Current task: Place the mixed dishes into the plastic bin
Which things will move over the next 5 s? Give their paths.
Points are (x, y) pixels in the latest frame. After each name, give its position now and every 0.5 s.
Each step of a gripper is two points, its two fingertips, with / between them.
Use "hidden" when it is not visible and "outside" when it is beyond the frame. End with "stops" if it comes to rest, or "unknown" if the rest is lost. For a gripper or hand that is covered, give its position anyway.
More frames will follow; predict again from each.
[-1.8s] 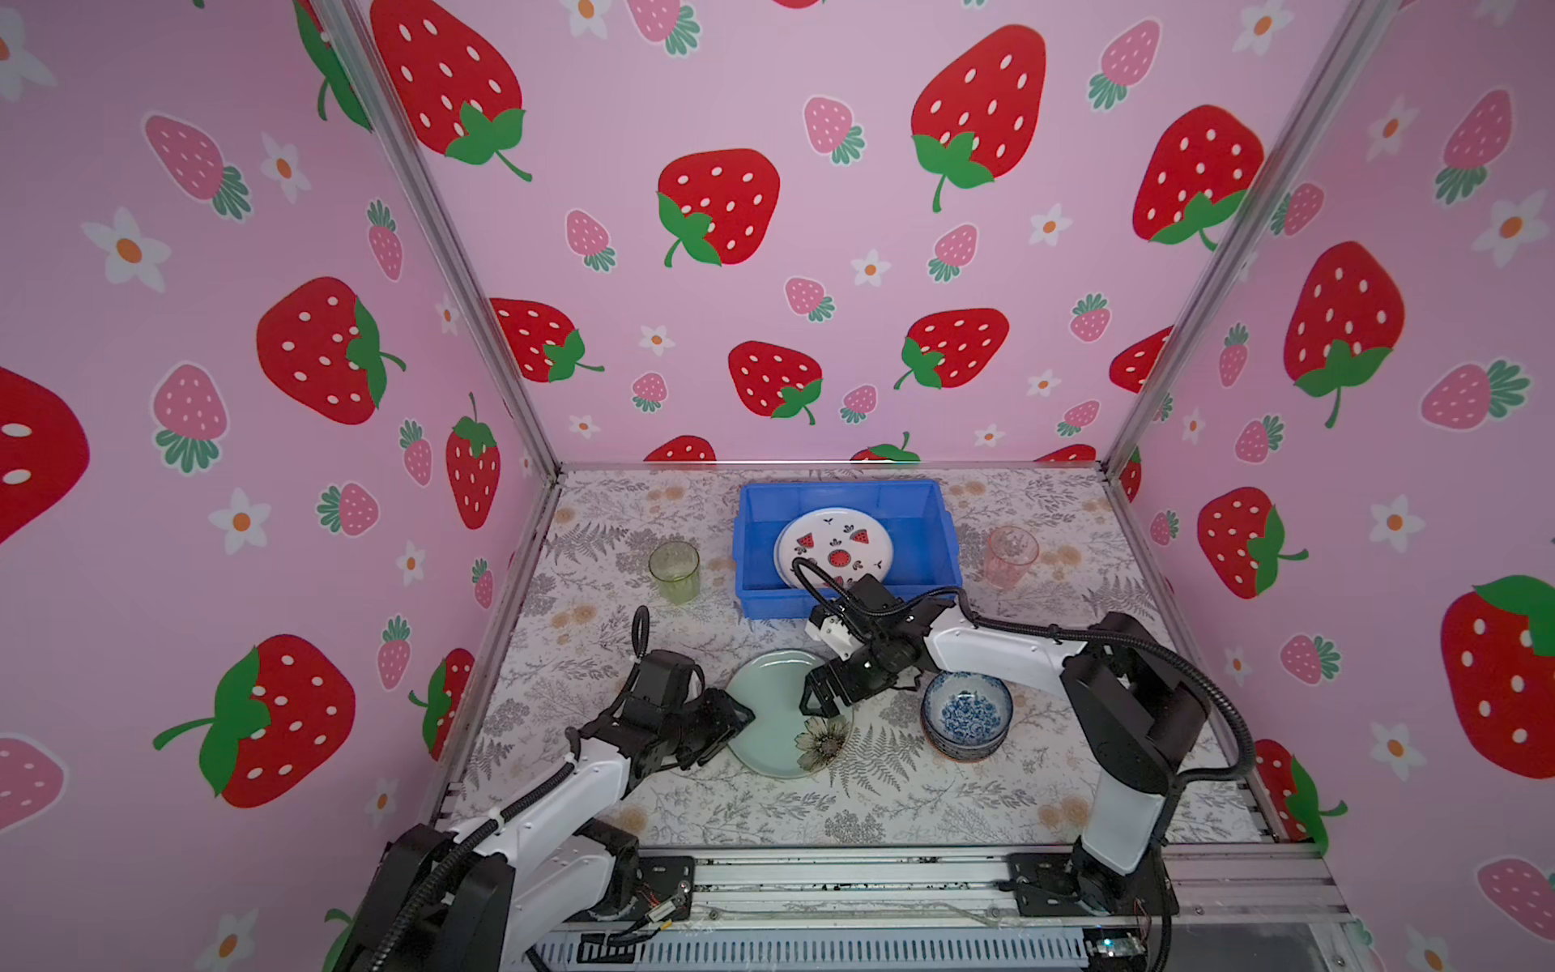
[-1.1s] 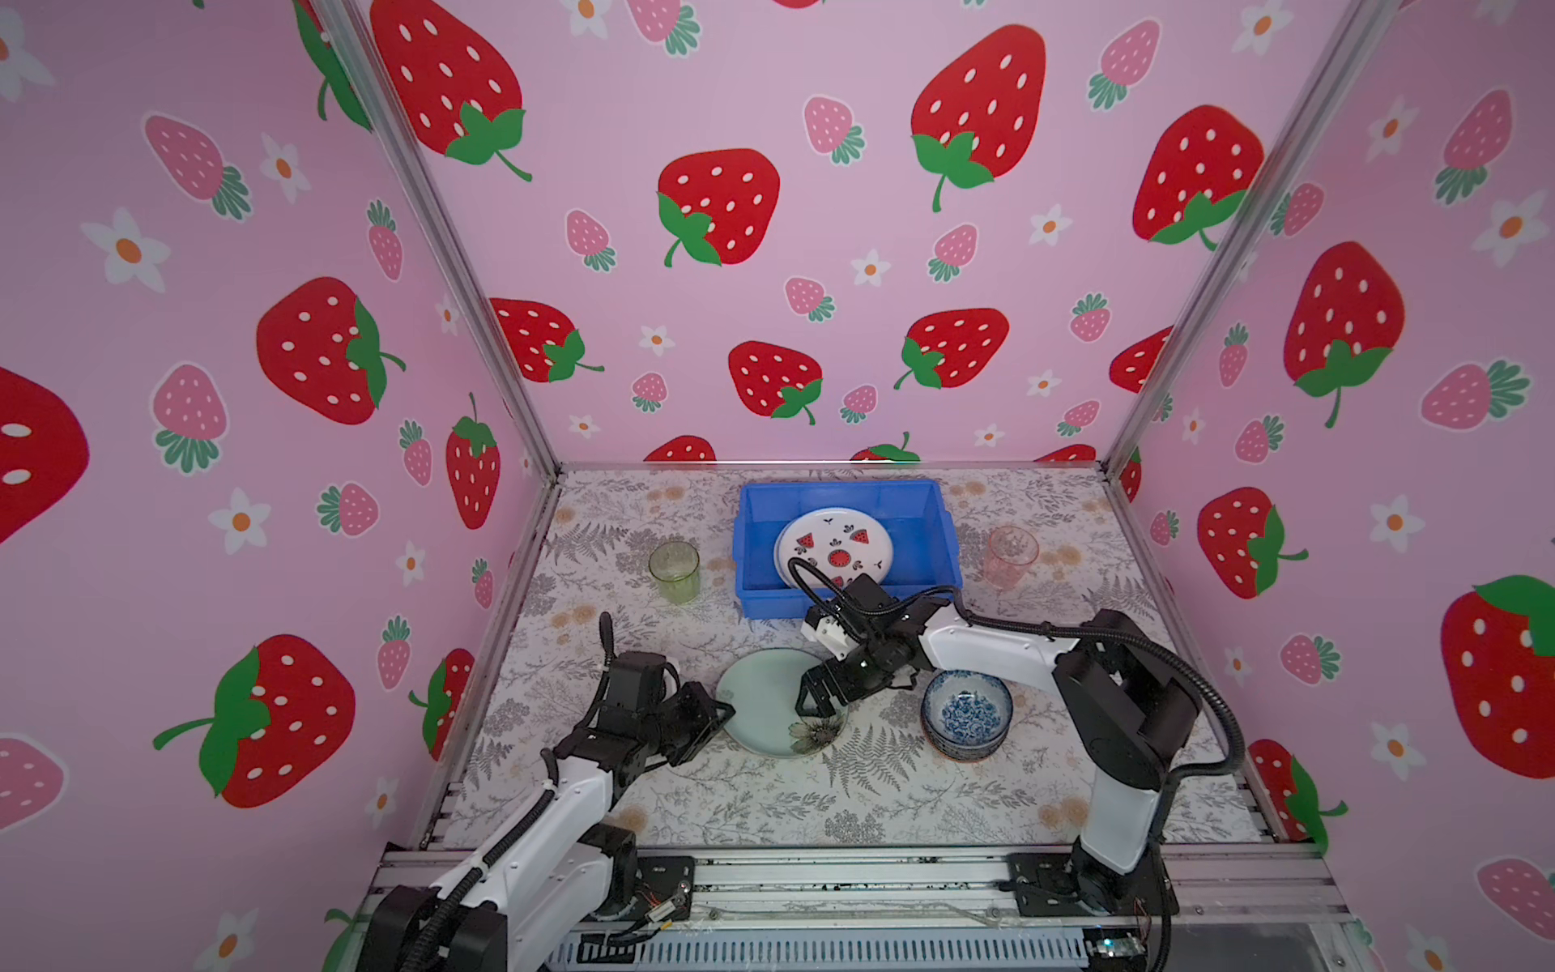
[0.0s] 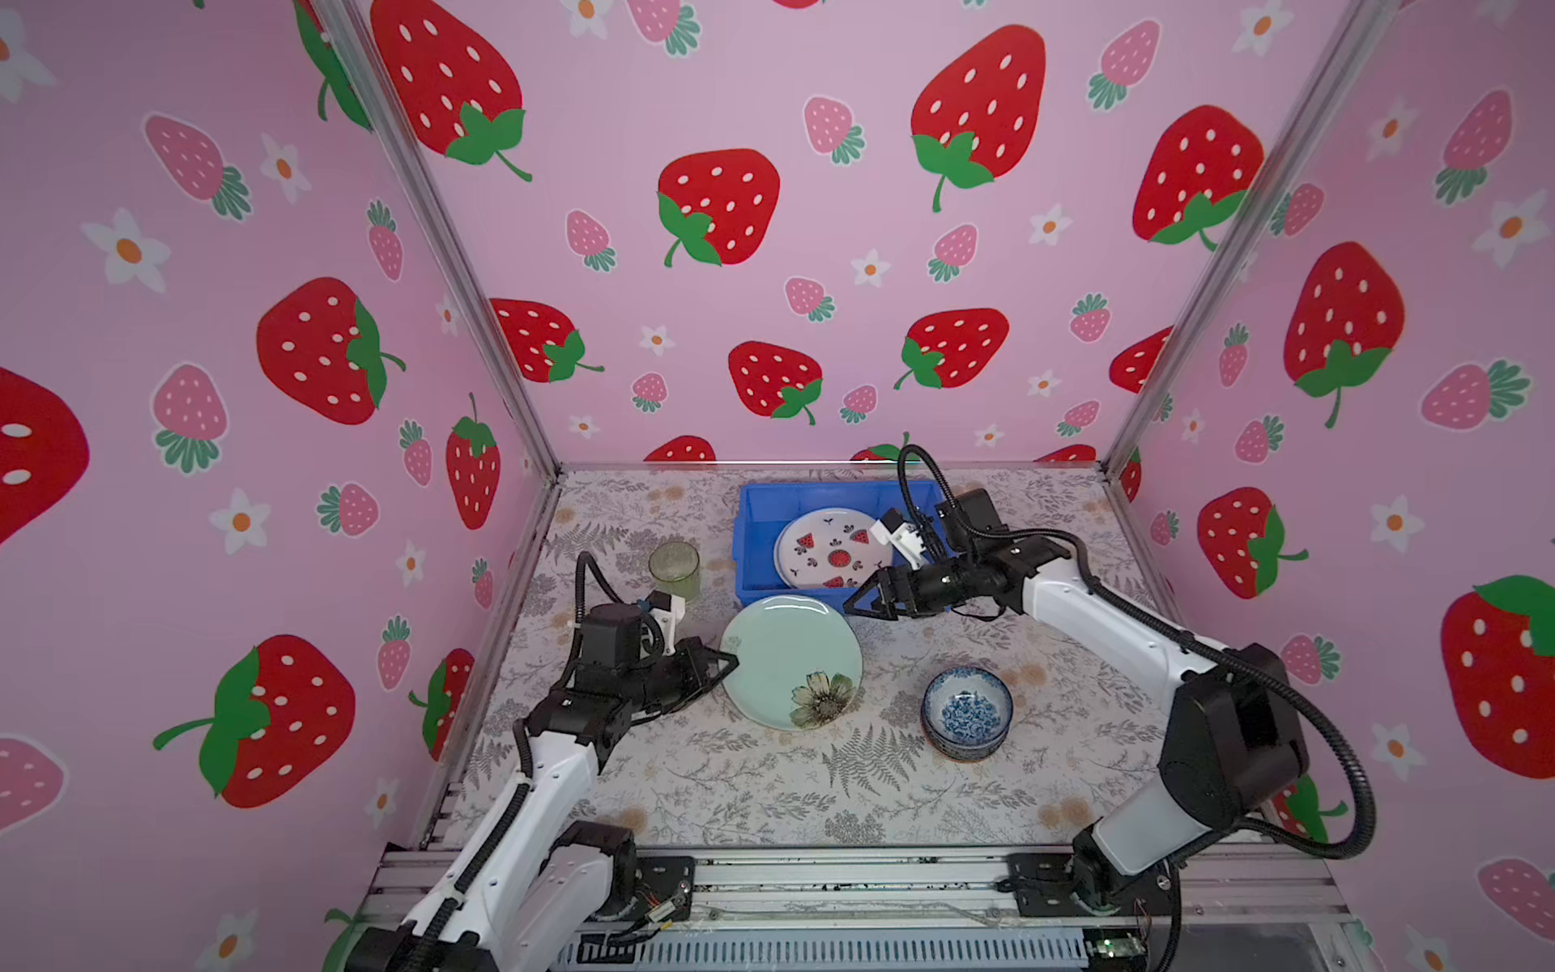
pale green flower plate: (792, 661) (799, 651) (802, 642) (804, 639) (815, 590) (825, 540) (829, 515) (831, 522) (836, 542) stops
robot's left gripper: (732, 660)/(735, 658) (739, 645)/(741, 643) (743, 637)/(745, 635) (744, 635)/(747, 634) (726, 613)/(760, 597) (662, 570)/(697, 541) (635, 573)/(669, 542) stops
robot's right gripper: (844, 610)/(870, 612) (850, 626)/(864, 629) (848, 631)/(855, 633) (851, 628)/(853, 629) (853, 613)/(854, 614) (872, 539)/(874, 540) (869, 515)/(871, 516) (870, 522)/(872, 523) (874, 543)/(876, 545) (870, 541)/(883, 549) (882, 513)/(919, 524)

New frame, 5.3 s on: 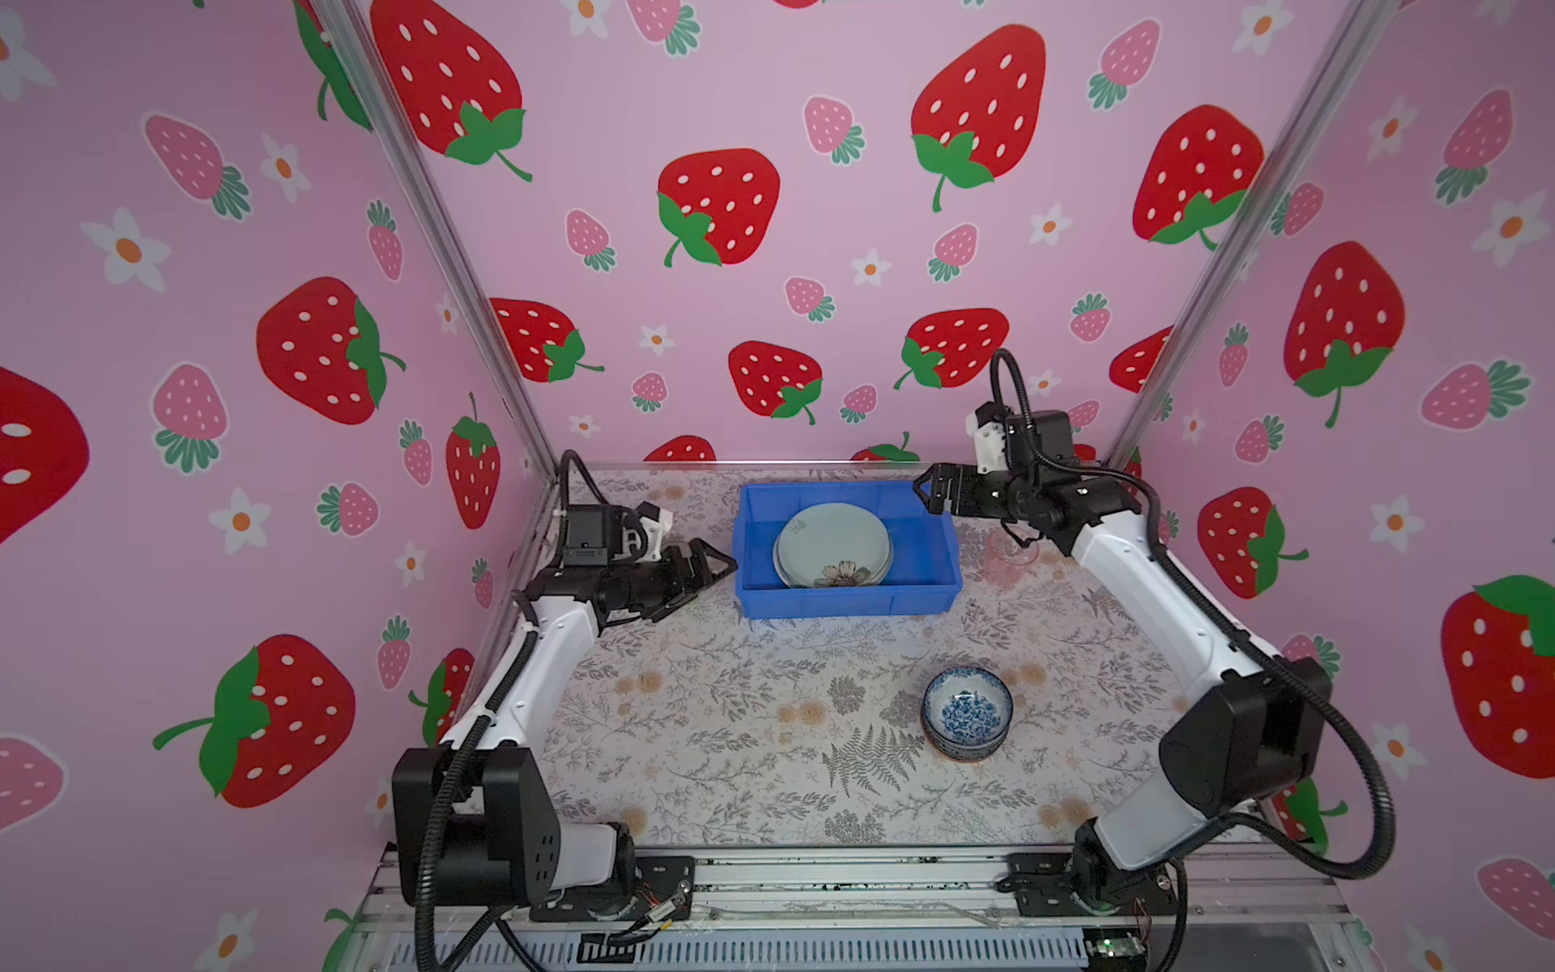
blue and white floral bowl: (967, 710) (967, 710) (967, 710) (967, 710) (967, 710) (967, 709) (967, 707) (967, 698) (958, 669) (934, 645) (903, 627)
robot's left gripper: (697, 589)/(734, 564) (782, 553)/(835, 556) (791, 578)/(841, 582) (812, 600)/(862, 612) (810, 601)/(861, 613) (808, 602)/(859, 612) (808, 602)/(858, 612) (808, 601)/(858, 608) (820, 596)/(869, 598) stops
robot's right gripper: (915, 486)/(965, 493) (950, 541)/(1001, 552) (1001, 634)/(1043, 642) (1002, 708)/(1030, 714) (1002, 708)/(1025, 712) (1001, 713)/(1015, 716) (1006, 711)/(1011, 712) (1006, 700)/(1009, 700) (997, 670)/(999, 670) (973, 643)/(976, 643) (938, 622)/(941, 622)

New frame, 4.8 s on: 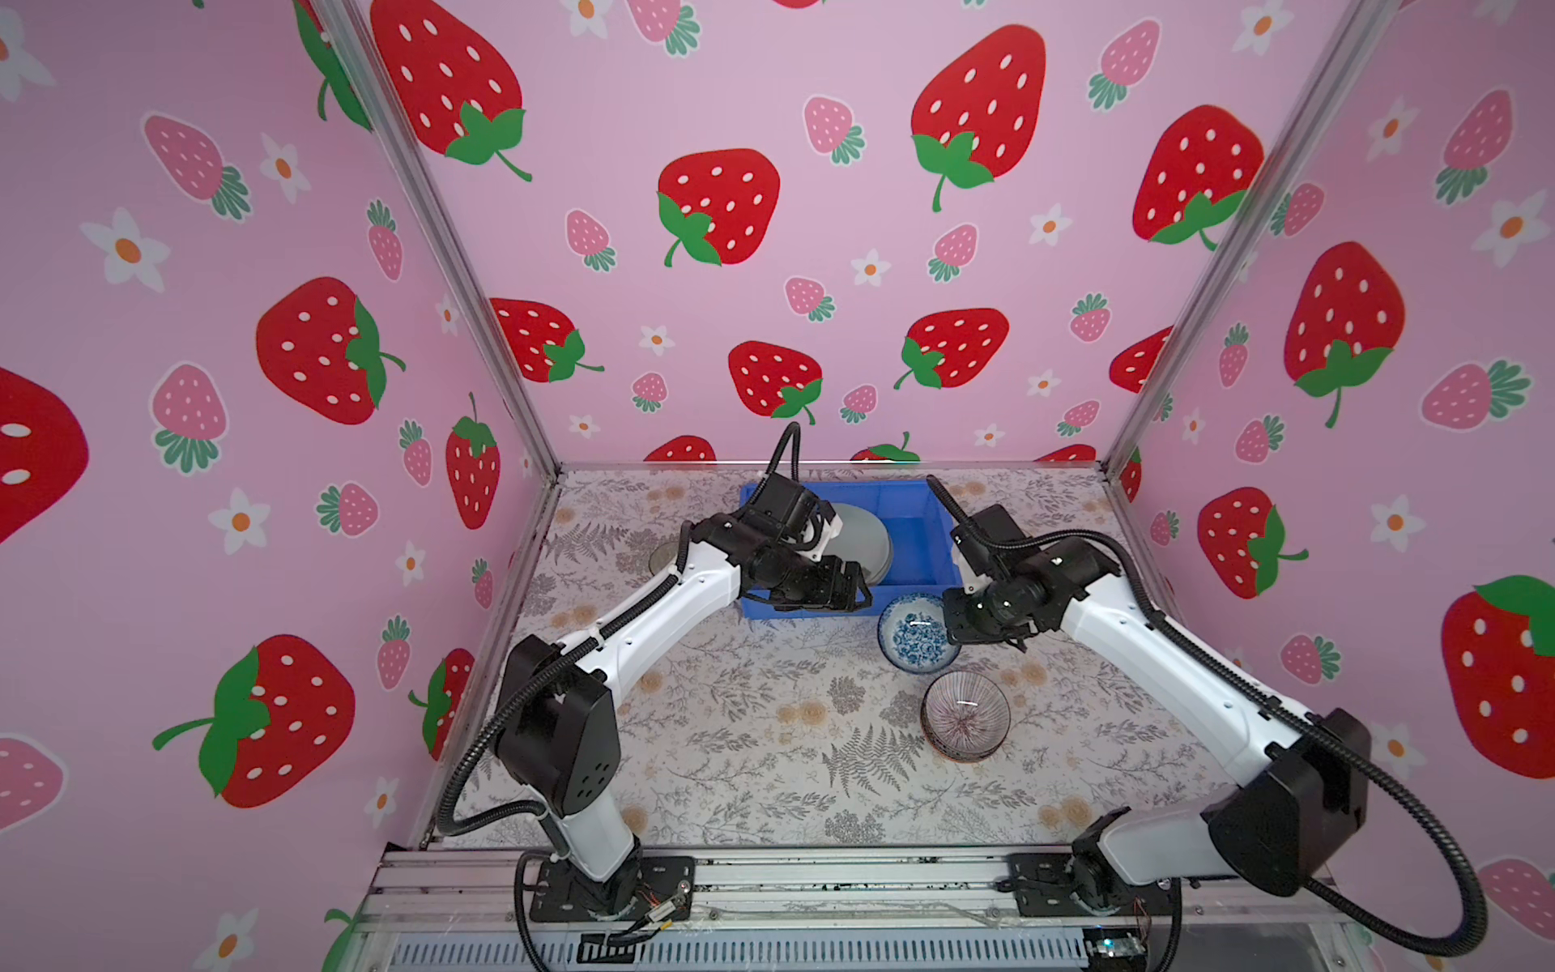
blue and white floral bowl: (918, 634) (880, 615) (865, 607) (858, 598) (856, 574) (855, 550) (841, 520) stops
robot's left gripper: (823, 599)/(868, 599) (818, 596)/(854, 596) (822, 599)/(845, 598) (826, 602)/(829, 602) (820, 606)/(824, 606) (820, 560)/(824, 560) (810, 527)/(814, 526) (813, 530)/(817, 529) (816, 539)/(820, 538) (809, 542)/(836, 531) (793, 508)/(843, 489)
robot's right gripper: (954, 631)/(957, 631) (913, 608)/(916, 608) (895, 594)/(897, 593) (890, 594)/(892, 594) (878, 594)/(889, 593) (926, 569)/(970, 570) (962, 596)/(1022, 598) (969, 609)/(1029, 612) (971, 612)/(1031, 614) (968, 615)/(1027, 618) (959, 625)/(1015, 627)

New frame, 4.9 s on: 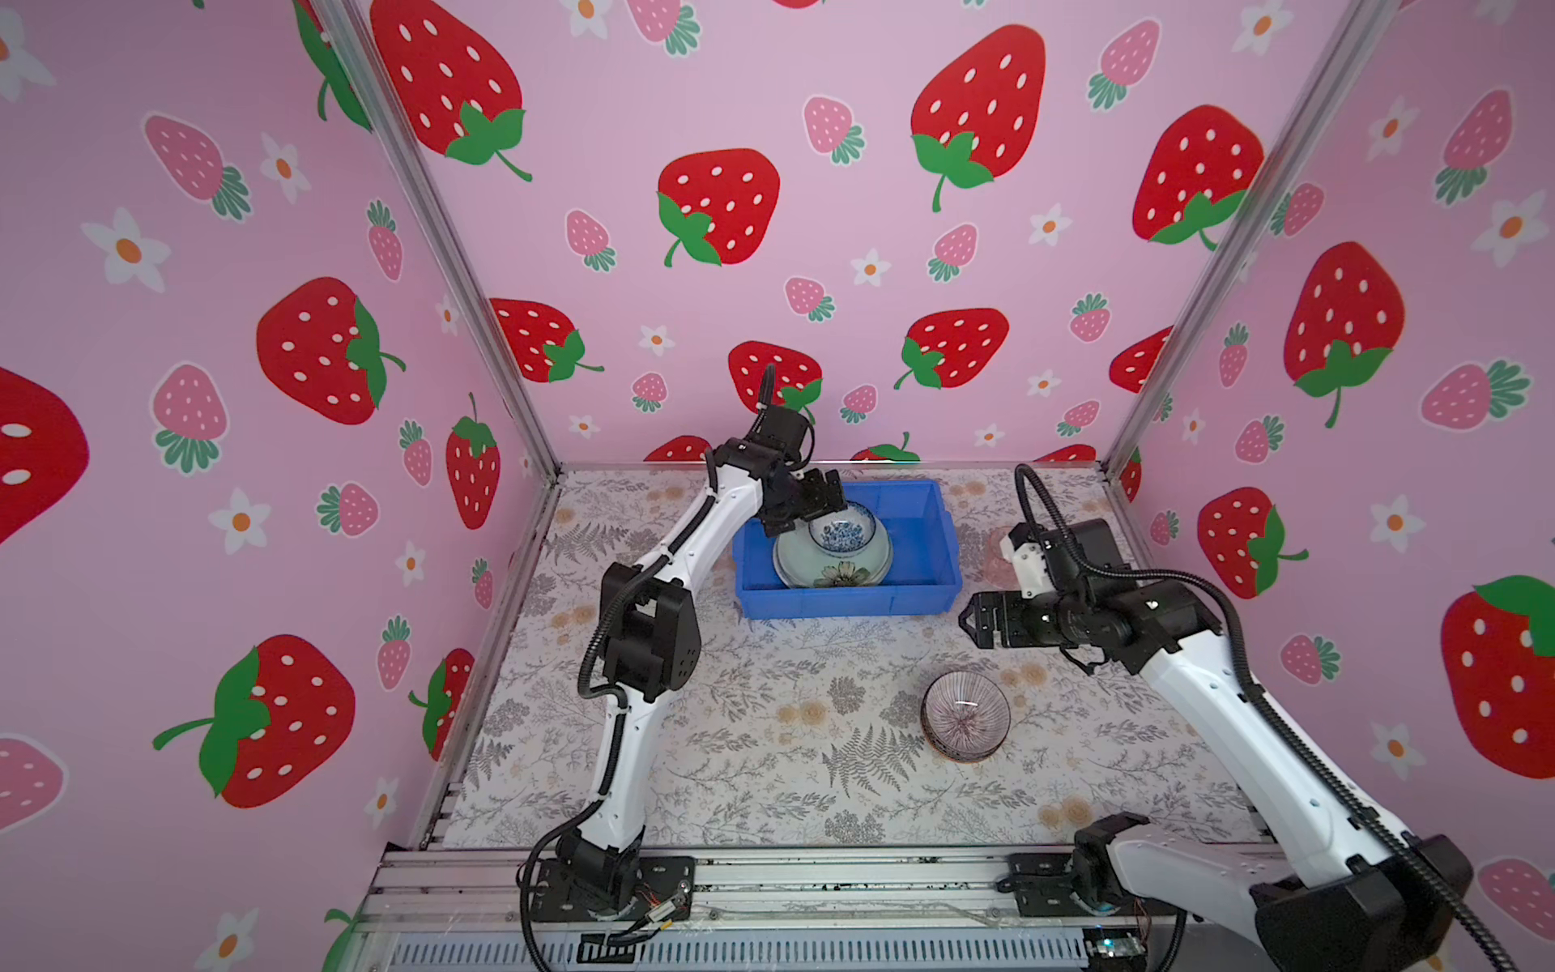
pink striped bowl: (965, 714) (965, 714) (965, 714) (965, 714) (965, 711) (967, 707) (969, 705) (969, 697) (957, 673) (922, 654) (887, 632)
robot's left gripper: (796, 522)/(844, 503) (759, 524)/(816, 519) (756, 590)/(813, 599) (771, 596)/(827, 610) (780, 601)/(836, 613) (785, 604)/(839, 611) (793, 599)/(847, 605) stops
robot's right gripper: (962, 620)/(1020, 622) (969, 654)/(1015, 657) (989, 697)/(1019, 701) (994, 705)/(1012, 708) (996, 712)/(1006, 714) (1001, 711)/(1005, 711) (1006, 707)/(1008, 707) (1006, 700)/(1008, 700) (992, 674)/(994, 674) (954, 651)/(956, 651) (918, 628)/(920, 628)

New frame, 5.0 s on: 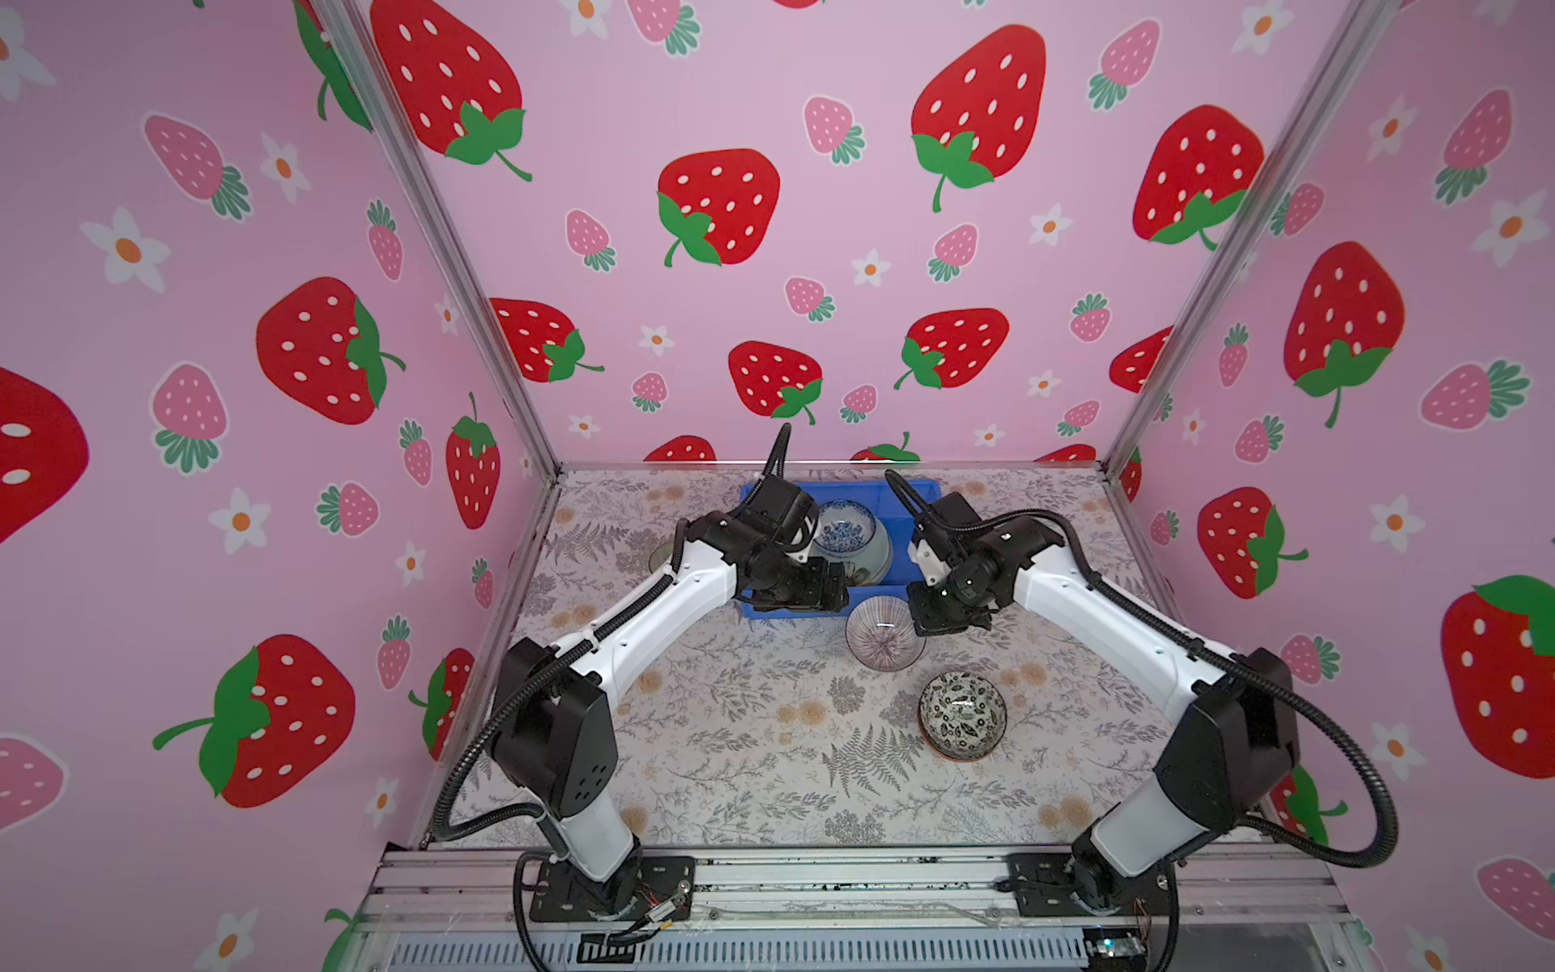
pink striped bowl: (887, 632) (865, 617) (853, 610) (849, 613) (845, 615) (840, 611) (838, 594) (848, 537) (848, 512) stops
robot's left gripper: (796, 599)/(845, 599) (799, 600)/(839, 600) (803, 605)/(829, 605) (807, 606)/(820, 606) (811, 609)/(816, 609) (809, 612)/(813, 612) (801, 593)/(805, 593) (821, 531)/(825, 530) (817, 502)/(821, 502) (811, 515)/(814, 514) (812, 517)/(815, 517)
robot's right gripper: (918, 628)/(921, 628) (896, 611)/(899, 610) (884, 604)/(886, 604) (881, 607)/(883, 607) (876, 607)/(878, 607) (869, 605)/(875, 604) (894, 582)/(922, 581) (929, 600)/(984, 601) (957, 620)/(1015, 623) (964, 628)/(1024, 633) (962, 629)/(1022, 635)

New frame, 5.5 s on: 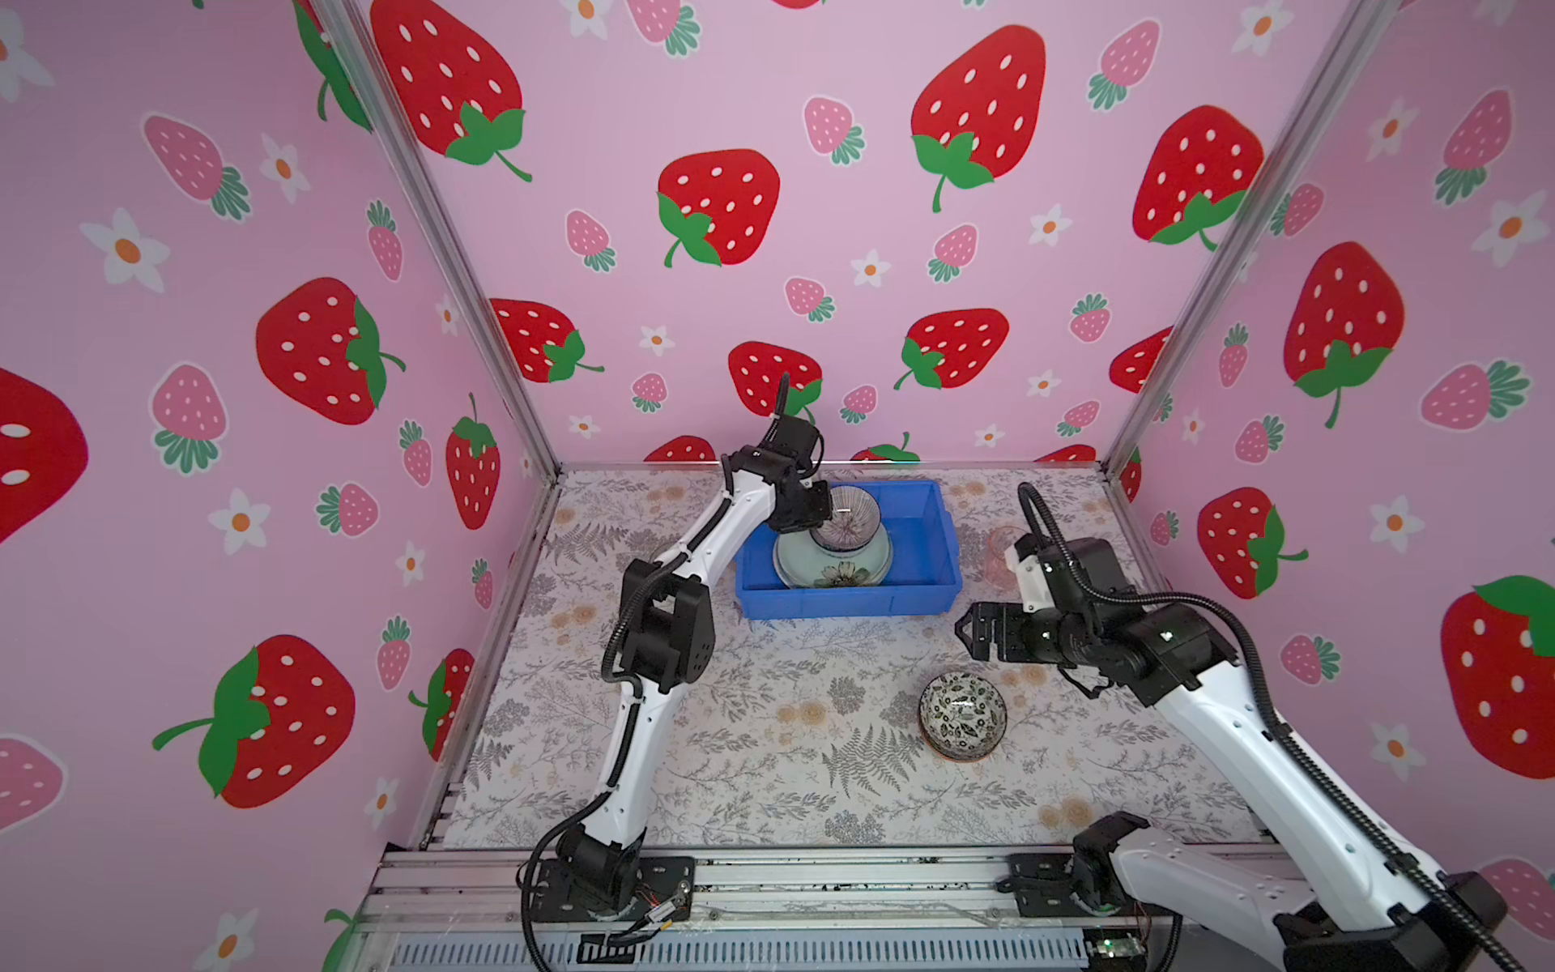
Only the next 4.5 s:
robot's left gripper: (817, 519)/(821, 518) (815, 518)/(822, 516) (814, 519)/(829, 516) (796, 519)/(843, 510) (748, 534)/(806, 530) (743, 575)/(800, 575) (745, 579)/(802, 581) (746, 581)/(804, 582) (747, 585)/(804, 586) (762, 590)/(817, 587)
robot's right gripper: (958, 628)/(1018, 634) (956, 627)/(1015, 634) (956, 628)/(1015, 634) (956, 628)/(1015, 634) (966, 642)/(1028, 648) (981, 699)/(1023, 702) (983, 709)/(1005, 711) (990, 711)/(1000, 711) (995, 705)/(998, 705) (992, 685)/(994, 686)

